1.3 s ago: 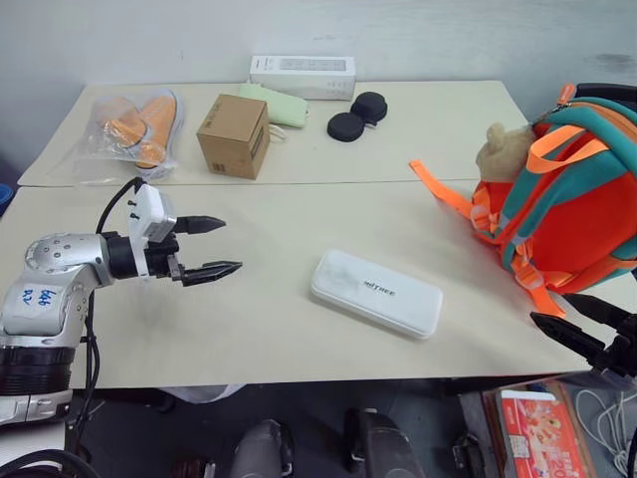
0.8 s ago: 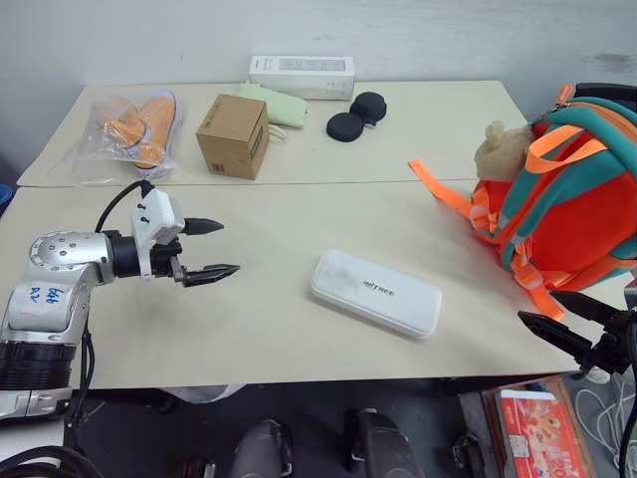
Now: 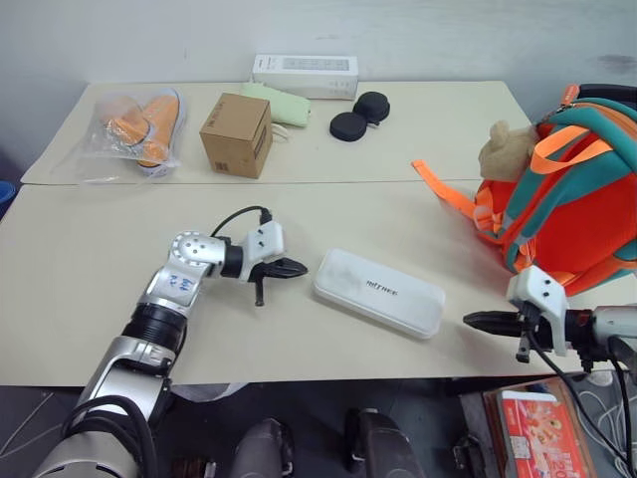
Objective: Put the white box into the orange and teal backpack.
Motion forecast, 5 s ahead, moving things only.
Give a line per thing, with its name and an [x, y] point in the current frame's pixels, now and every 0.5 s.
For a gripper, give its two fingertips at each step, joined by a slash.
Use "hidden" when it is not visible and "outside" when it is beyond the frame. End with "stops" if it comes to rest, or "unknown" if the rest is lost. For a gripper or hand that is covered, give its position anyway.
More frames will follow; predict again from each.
white flat box: [378, 293] [380, 291] [379, 288] [383, 289] [385, 287] [384, 287] [359, 251] [317, 188] [294, 176] [270, 156] [305, 164]
orange and teal backpack: [567, 197] [567, 197] [567, 197] [572, 199] [575, 201] [577, 202] [576, 201] [574, 199] [569, 195] [548, 194] [523, 209]
beige plush keychain: [505, 154] [505, 154] [505, 154] [510, 156] [514, 158] [517, 158] [515, 158] [512, 155] [508, 149] [485, 155] [458, 186]
left gripper: [305, 267]/[308, 271] [314, 273]/[316, 277] [314, 280]/[316, 284] [319, 279]/[322, 278] [335, 281]/[341, 275] [353, 287]/[361, 279] [327, 253]/[332, 247] [286, 201]/[289, 193] [269, 192]/[271, 184] [249, 171]/[251, 164] [277, 172]/[280, 174]
right gripper: [466, 317]/[463, 320] [455, 304]/[452, 307] [445, 287]/[443, 291] [449, 297]/[447, 301] [450, 303]/[448, 307] [449, 302]/[446, 306] [498, 284]/[481, 290] [538, 230]/[508, 232] [486, 190]/[470, 184] [471, 186]/[455, 192] [475, 222]/[460, 232]

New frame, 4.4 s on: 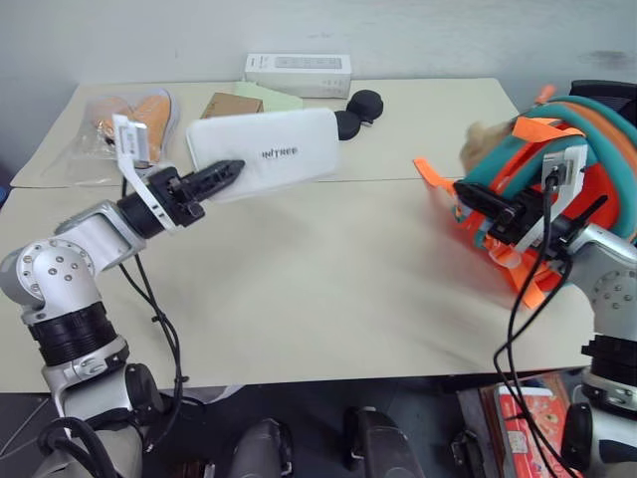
white flat box: [263, 154] [298, 163] [332, 171] [391, 193] [448, 219] hidden hidden hidden hidden hidden hidden
orange and teal backpack: [553, 191] [528, 206] [503, 220] [498, 240] [505, 256] [498, 253] [499, 249] [491, 246] [486, 242] [483, 236] [480, 230]
beige plush keychain: [490, 148] [464, 180] [438, 211] [421, 242] [409, 258] [398, 252] [403, 239] [396, 224] [374, 226] [361, 242] [347, 259]
left gripper: [243, 170]/[245, 162] [272, 171]/[274, 172] [300, 173]/[303, 181] [359, 186]/[361, 204] [414, 204]/[416, 234] [392, 194]/[393, 243] [377, 189]/[378, 237] [383, 205]/[386, 228] [343, 214]/[346, 238] [294, 235]/[297, 267] [246, 255]/[247, 297]
right gripper: [471, 179]/[454, 184] [474, 215]/[459, 224] [478, 251]/[465, 265] [469, 287]/[456, 304] [450, 308]/[436, 326] [446, 302]/[432, 319] [448, 295]/[434, 311] [447, 294]/[434, 309] [475, 287]/[463, 305] [519, 273]/[507, 298] [563, 260]/[551, 290]

